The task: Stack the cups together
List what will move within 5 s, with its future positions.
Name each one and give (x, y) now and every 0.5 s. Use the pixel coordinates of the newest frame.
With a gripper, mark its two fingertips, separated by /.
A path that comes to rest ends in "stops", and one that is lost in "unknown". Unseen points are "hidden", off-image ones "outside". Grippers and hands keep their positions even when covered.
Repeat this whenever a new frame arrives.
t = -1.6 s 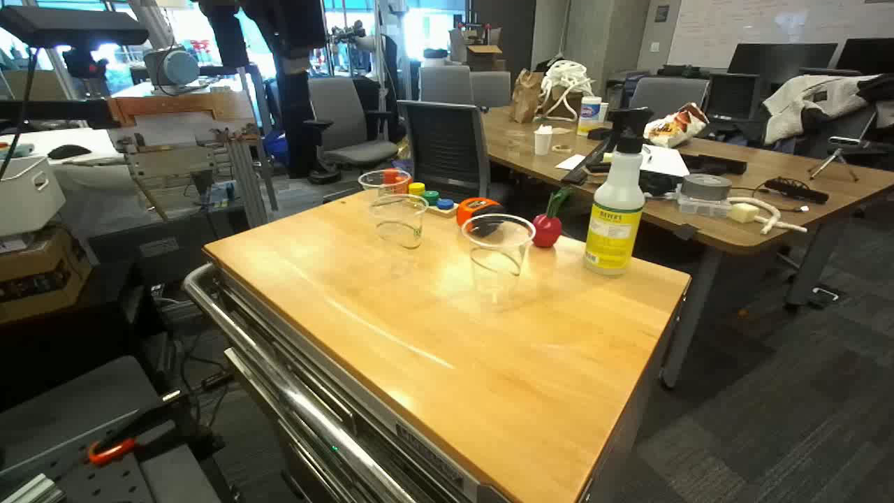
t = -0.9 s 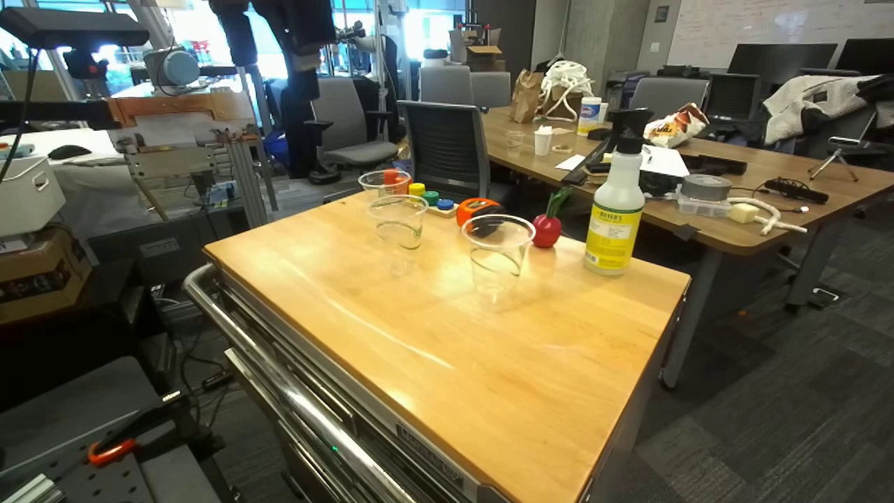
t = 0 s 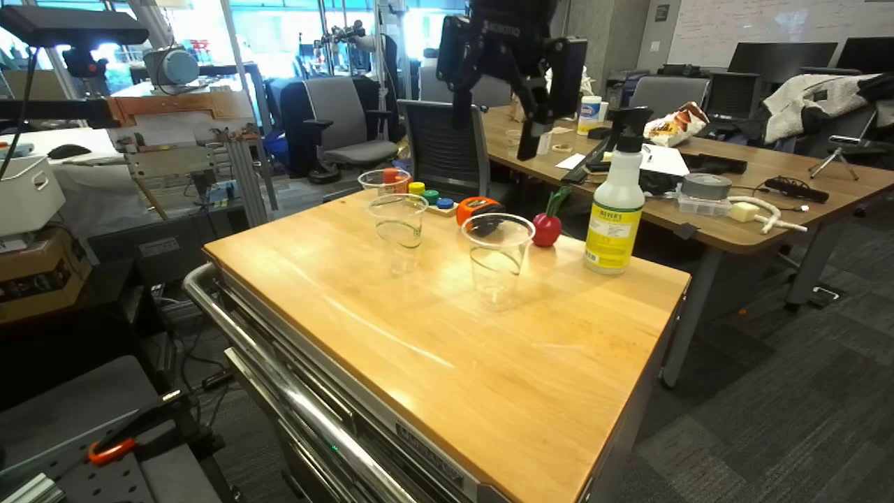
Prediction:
clear plastic cup: (497, 257) (497, 257) (497, 257) (497, 257) (497, 257) (504, 255) (492, 215) (476, 165) (426, 131) (390, 146) (380, 166)
gripper: (527, 161)/(463, 135) (567, 216)/(501, 184) (545, 238)/(484, 201) (534, 265)/(475, 228) (566, 273)/(509, 242) (548, 275)/(525, 260) (523, 241)/(521, 240) (502, 169)/(500, 167) (437, 111)/(435, 110) (408, 150)/(407, 148) (395, 167)/(393, 165)

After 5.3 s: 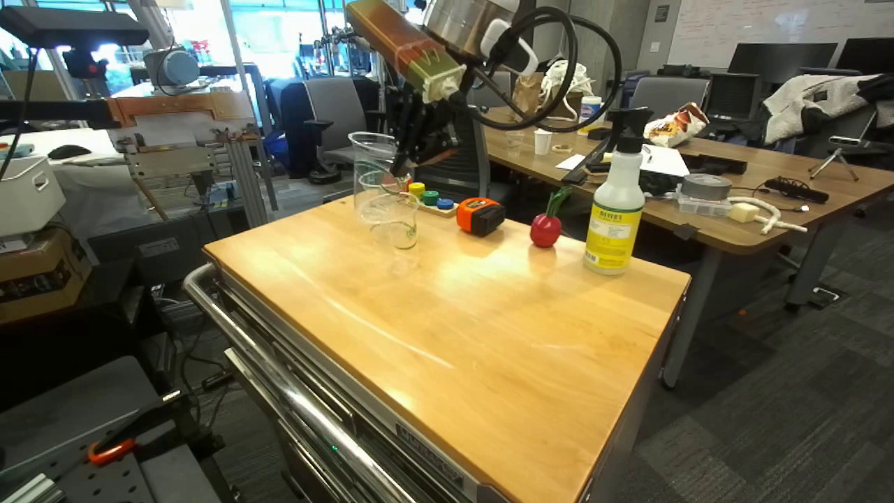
clear plastic cup: (380, 176) (390, 205) (397, 227) (400, 227) (402, 228) (404, 229) (406, 229) (404, 225) (407, 200) (412, 147) (397, 146)
clear plastic cup: (394, 231) (397, 231) (399, 232) (401, 232) (403, 232) (404, 233) (406, 233) (405, 230) (408, 205) (413, 152) (398, 151)
gripper: (399, 180)/(397, 178) (416, 188)/(414, 186) (429, 191)/(407, 175) (452, 193)/(401, 166) (444, 220)/(394, 194) (465, 240)/(419, 218) (455, 245)/(425, 229) (426, 223)/(421, 220) (427, 207)/(425, 205) (431, 132)/(429, 130) (402, 123)/(400, 121)

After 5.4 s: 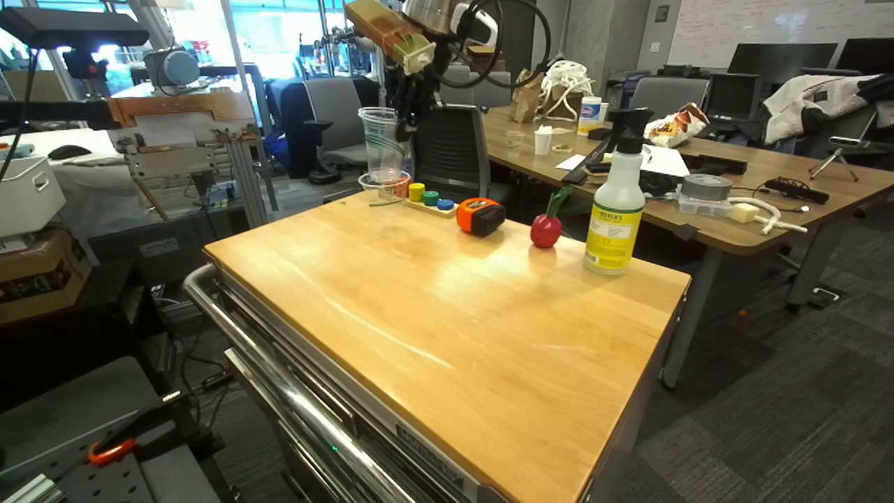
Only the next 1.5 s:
clear plastic cup: (386, 145) (386, 163) (386, 180) (386, 194)
clear plastic cup: (386, 149) (386, 167) (386, 184) (386, 198)
gripper: (402, 143)/(400, 141) (401, 157)/(398, 155) (392, 168)/(387, 165) (408, 163)/(382, 146)

